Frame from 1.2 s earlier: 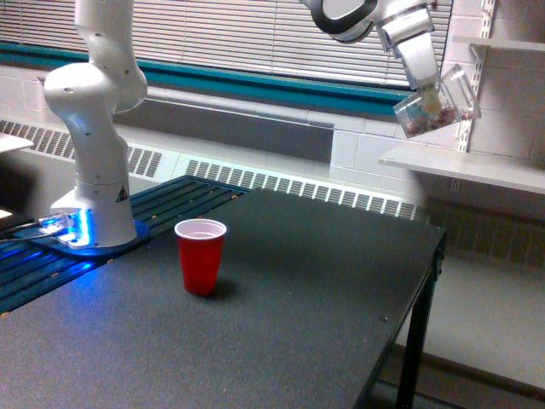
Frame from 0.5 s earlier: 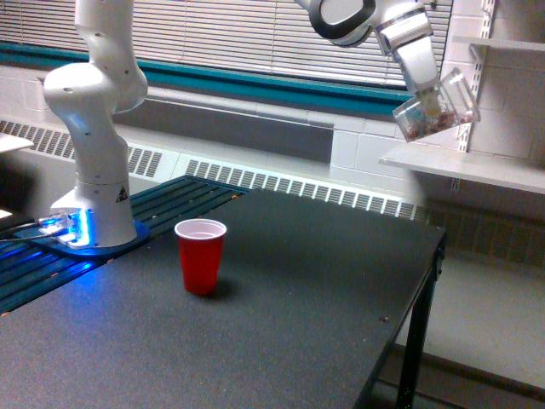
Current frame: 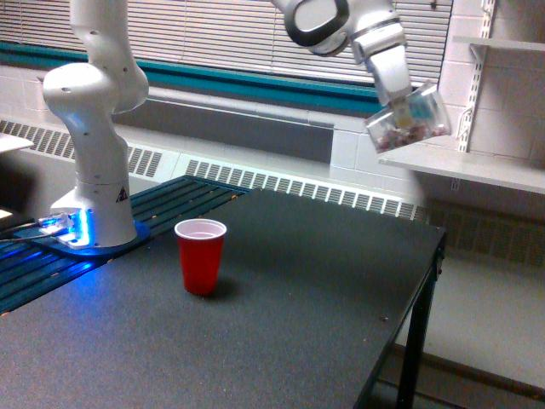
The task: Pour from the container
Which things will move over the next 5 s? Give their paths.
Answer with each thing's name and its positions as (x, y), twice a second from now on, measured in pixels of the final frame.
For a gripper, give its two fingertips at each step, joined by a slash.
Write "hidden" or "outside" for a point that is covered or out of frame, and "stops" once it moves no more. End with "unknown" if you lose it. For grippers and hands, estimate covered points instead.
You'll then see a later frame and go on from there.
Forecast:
clear plastic container: (408, 119) (358, 135) (309, 151) (266, 163) (233, 169) (207, 172) (196, 170) (190, 165) (181, 161) (171, 163) (163, 166)
gripper: (406, 129)/(405, 129) (361, 139)/(361, 139) (310, 156)/(311, 156) (265, 172)/(266, 172) (229, 179)/(230, 179) (205, 179)/(207, 179) (195, 176)/(196, 176) (192, 170)/(193, 170) (182, 165)/(184, 165) (169, 167)/(171, 167) (162, 169)/(164, 169)

